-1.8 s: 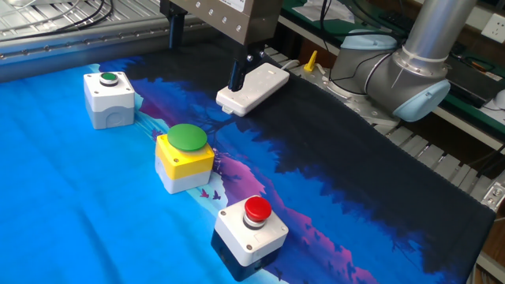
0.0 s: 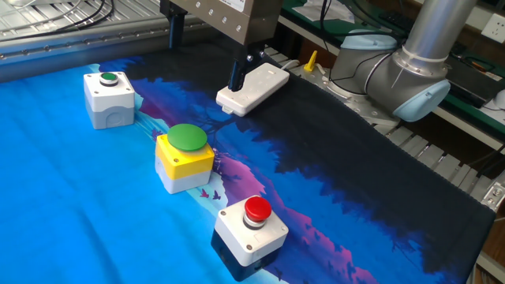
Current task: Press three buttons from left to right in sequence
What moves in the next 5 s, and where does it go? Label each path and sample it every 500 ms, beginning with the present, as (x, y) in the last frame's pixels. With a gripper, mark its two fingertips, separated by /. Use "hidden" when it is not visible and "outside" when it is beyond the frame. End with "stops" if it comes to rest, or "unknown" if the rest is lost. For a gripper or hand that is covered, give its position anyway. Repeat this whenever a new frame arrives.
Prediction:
black two-finger gripper: (174, 47)/(234, 89) (174, 47)/(234, 89) (174, 47)/(234, 89) (174, 45)/(231, 88) (179, 46)/(228, 86) (187, 53)/(225, 85) (196, 59)/(220, 80) (199, 64)/(210, 74) (191, 65)/(197, 69) (187, 64)/(193, 67) (186, 63)/(192, 66)

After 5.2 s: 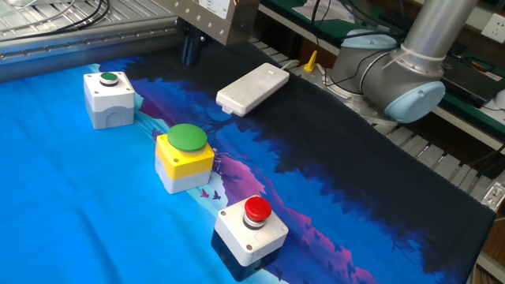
black two-finger gripper: (186, 62)/(193, 65) (193, 65)/(199, 68) (202, 69)/(208, 73) (188, 62)/(193, 65) (163, 46)/(168, 49) (142, 45)/(146, 48) (129, 52)/(133, 55) (123, 57)/(127, 60) (116, 58)/(120, 62) (110, 64)/(114, 67) (109, 68)/(112, 71)

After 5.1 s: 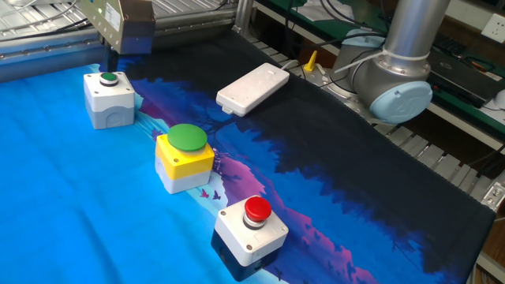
black two-finger gripper: (108, 69)/(112, 72) (114, 68)/(118, 72) (121, 68)/(125, 71) (122, 68)/(126, 71) (116, 71)/(119, 74) (110, 75)/(114, 78) (108, 77)/(112, 80) (107, 77)/(111, 80) (107, 77)/(110, 80) (113, 68)/(117, 71) (120, 66)/(124, 69)

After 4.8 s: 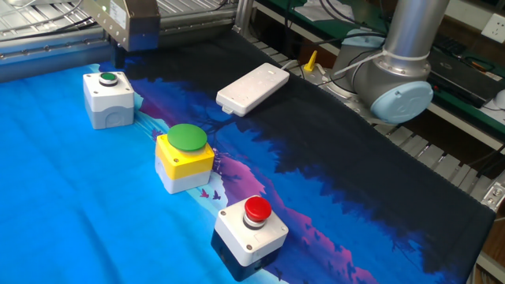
black two-finger gripper: (117, 65)/(121, 68) (125, 67)/(129, 70) (135, 74)/(139, 77) (146, 83)/(150, 86) (154, 89)/(159, 92) (157, 92)/(161, 96) (158, 94)/(163, 97) (159, 98)/(163, 101) (173, 106)/(178, 109) (181, 113)/(187, 116) (181, 120)/(187, 124)

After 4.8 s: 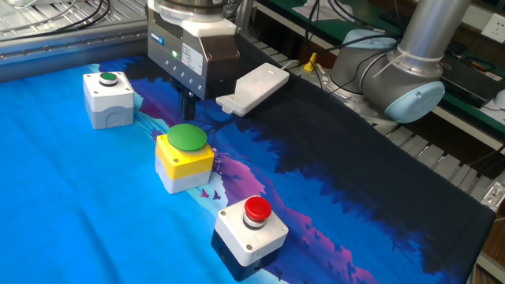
yellow box with green button: (184, 158) (184, 158) (184, 159) (204, 154) stops
black two-finger gripper: (184, 116)/(189, 119) (178, 127)/(183, 131) (171, 138)/(177, 142) (183, 120)/(188, 123) (195, 115)/(200, 118) (219, 133)/(225, 136) (239, 147)/(245, 151) (242, 147)/(249, 151) (245, 150)/(252, 154) (250, 160)/(257, 164) (257, 172)/(265, 177)

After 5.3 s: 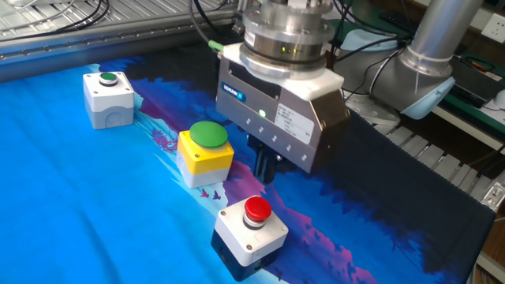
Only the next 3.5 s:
black two-finger gripper: (258, 178)/(266, 183) (260, 189)/(267, 195) (258, 198)/(265, 203) (255, 203)/(263, 207) (254, 200)/(262, 205) (256, 187)/(264, 192) (252, 175)/(260, 181) (245, 177)/(253, 182)

